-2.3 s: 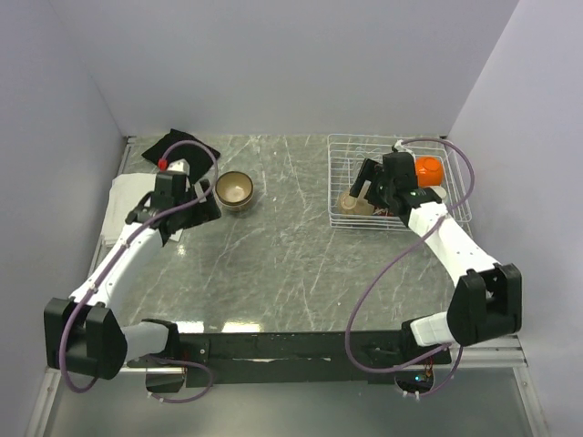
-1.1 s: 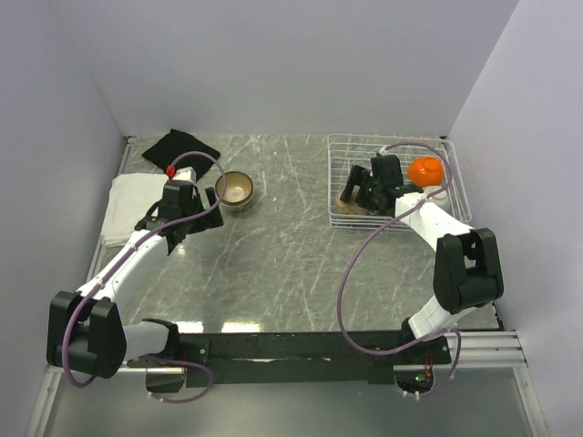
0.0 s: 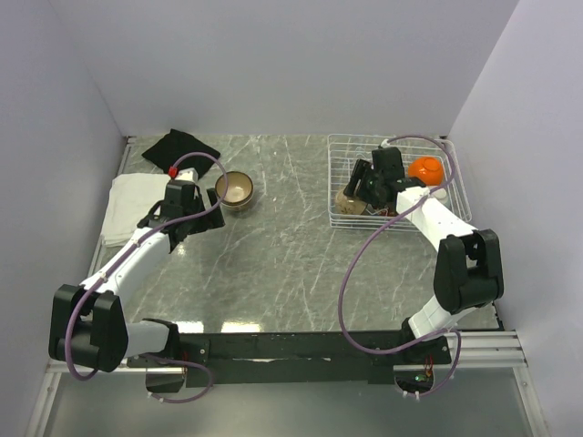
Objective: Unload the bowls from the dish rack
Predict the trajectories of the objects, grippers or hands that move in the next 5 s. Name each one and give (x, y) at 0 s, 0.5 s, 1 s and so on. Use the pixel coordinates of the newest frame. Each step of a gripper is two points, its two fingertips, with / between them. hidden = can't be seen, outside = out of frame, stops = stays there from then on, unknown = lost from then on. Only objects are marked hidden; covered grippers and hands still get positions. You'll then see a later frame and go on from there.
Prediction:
tan bowl with black interior: (351, 201) (350, 200) (333, 196) (316, 191) (289, 214) (287, 229) (280, 228) (277, 227) (276, 228) (275, 228) (272, 222)
robot's left gripper: (192, 225)/(222, 218) (192, 225)/(222, 218) (192, 225)/(222, 218) (193, 225)/(222, 218) (192, 228)/(221, 220) (197, 218)/(226, 208) (207, 212)/(236, 203) (230, 219)/(257, 210) (239, 221)/(264, 214) (254, 225)/(261, 225) (254, 224)/(254, 224)
robot's right gripper: (346, 192)/(366, 200) (342, 191)/(363, 196) (337, 181)/(360, 179) (307, 185)/(328, 170) (278, 220)/(292, 200) (275, 240)/(283, 221) (270, 243)/(275, 228) (266, 242)/(270, 229) stops

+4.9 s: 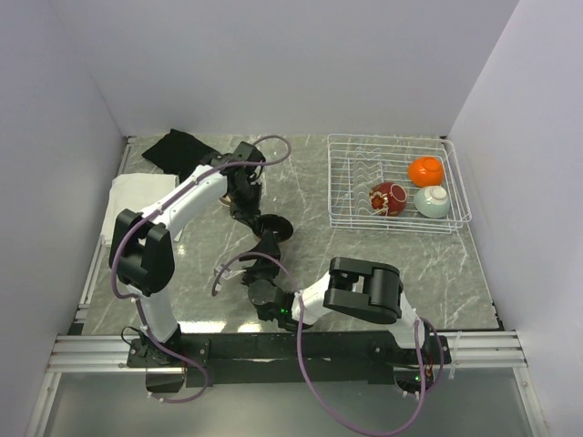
tan bowl with black interior: (273, 228) (264, 199) (238, 183) (233, 182) (237, 181) (236, 182) stops
robot's left gripper: (255, 226)/(255, 226) (245, 196)/(245, 196) (213, 180)/(213, 180) (216, 185)/(217, 185) (220, 185)/(221, 185) (215, 187)/(223, 183) (215, 189)/(219, 188) (213, 193)/(220, 190) (190, 195)/(219, 184) (177, 224)/(207, 214) (175, 222)/(205, 212)
robot's right gripper: (266, 247)/(268, 231) (268, 246)/(274, 230) (279, 256)/(293, 235) (281, 270)/(304, 248) (286, 267)/(313, 248) (294, 258)/(322, 243) (297, 253)/(325, 238) (302, 240)/(331, 226) (347, 199)/(380, 194) (363, 191)/(393, 186) (367, 196)/(396, 192)

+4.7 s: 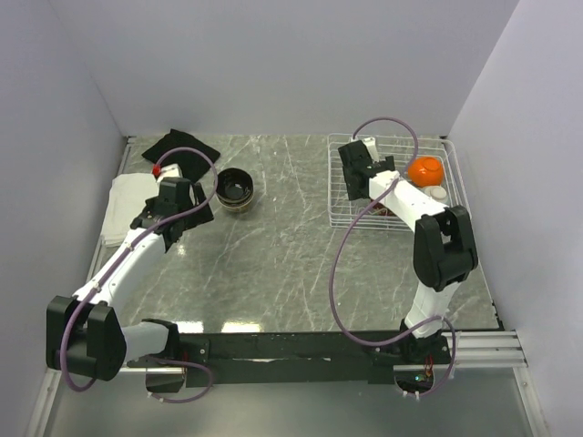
red bowl with white interior: (388, 198) (388, 198) (388, 198) (388, 198) (388, 198) (388, 198) (391, 198) (395, 198) (396, 198) (399, 199) (401, 199)
robot's right gripper: (365, 194)/(394, 189) (367, 196)/(396, 192) (367, 196)/(396, 188) (370, 199)/(397, 188) (369, 197)/(397, 188) (369, 198)/(397, 190) (373, 196)/(401, 190) (379, 194)/(404, 190) (381, 194)/(405, 191) (385, 196)/(410, 194) (386, 192)/(411, 192)

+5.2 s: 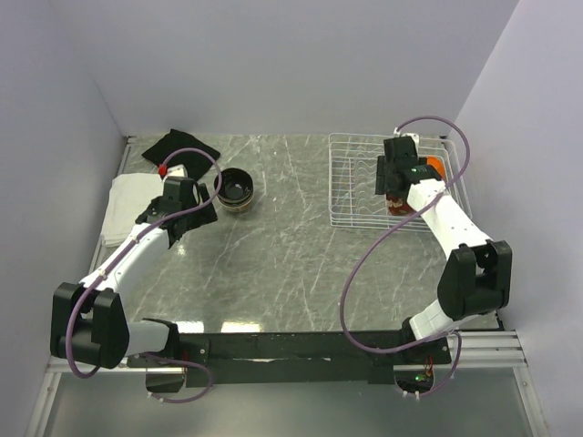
red bowl with white interior: (402, 198) (400, 193) (385, 183) (354, 189) (322, 194) (311, 197) (307, 197) (299, 197) (289, 189) (286, 193) (286, 198)
robot's left gripper: (180, 224)/(210, 214) (192, 220)/(220, 212) (213, 204)/(240, 196) (252, 199)/(276, 194) (278, 199)/(298, 192) (292, 211)/(307, 202) (298, 207)/(299, 206) (280, 213)/(281, 212) (262, 197)/(264, 196) (269, 195)/(271, 195) (266, 199)/(276, 198)
robot's right gripper: (387, 189)/(413, 191) (385, 182)/(411, 185) (369, 170)/(396, 173) (332, 177)/(356, 179) (312, 189)/(333, 193) (308, 187)/(325, 194) (306, 189)/(322, 197) (312, 195)/(331, 204) (320, 199)/(343, 206) (330, 204)/(355, 209) (339, 210)/(367, 215)

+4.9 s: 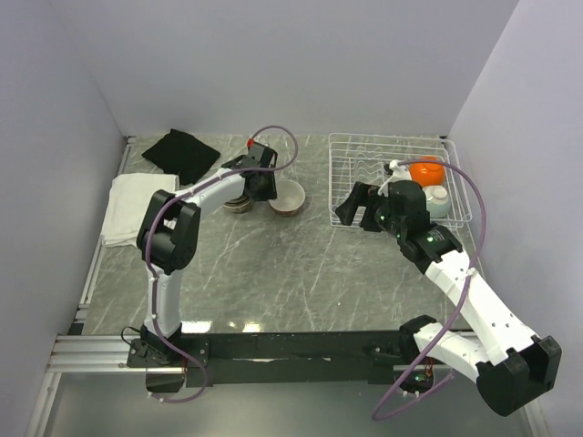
pale green bowl: (432, 201) (432, 201) (432, 201) (432, 201) (432, 201) (432, 201) hidden hidden (425, 201) (419, 199) (409, 191)
robot's left gripper: (266, 199)/(274, 198) (259, 179)/(285, 174) (207, 173)/(240, 169) (163, 220)/(197, 211) (165, 221)/(199, 212) (164, 220)/(197, 211) (164, 219)/(198, 211) (164, 219)/(198, 210) (164, 218)/(198, 209) (166, 218)/(200, 209) (169, 217)/(203, 209)
robot's right gripper: (337, 209)/(365, 214) (351, 202)/(381, 206) (384, 181)/(417, 186) (401, 185)/(432, 185) (409, 197)/(438, 189) (413, 202)/(439, 190) (415, 199)/(438, 187) (416, 199)/(436, 190) (414, 201)/(435, 194) (403, 191)/(426, 188) (394, 179)/(417, 180)

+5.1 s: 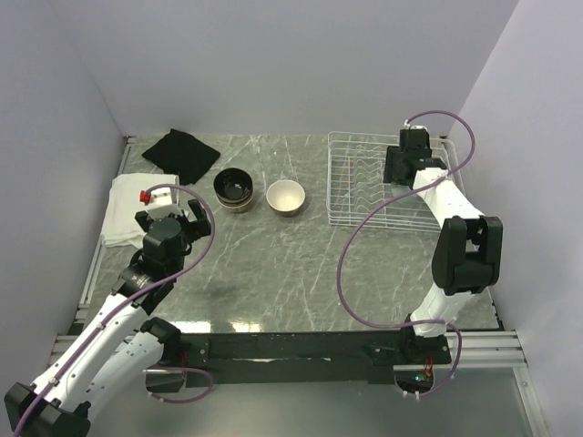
pale green bowl: (405, 188) (402, 184) (386, 188) (382, 191) (383, 192) (384, 193) (386, 191) (389, 188) (387, 176) (365, 177) (327, 186)
robot's left gripper: (169, 217)/(203, 209) (175, 217)/(208, 210) (177, 217)/(210, 212) (177, 217)/(210, 212) (177, 217)/(210, 212) (177, 217)/(210, 212) (178, 218)/(211, 212) (182, 219)/(214, 214) (205, 206)/(236, 204) (259, 188)/(286, 188) (287, 190)/(311, 190)
robot's right gripper: (392, 178)/(415, 180) (387, 172)/(410, 175) (369, 181)/(392, 180) (364, 187)/(386, 182) (363, 187)/(387, 182) (368, 191)/(391, 186) (370, 190)/(392, 184) (374, 184)/(397, 180) (374, 169)/(399, 166) (347, 167)/(371, 165) (316, 184)/(336, 183)

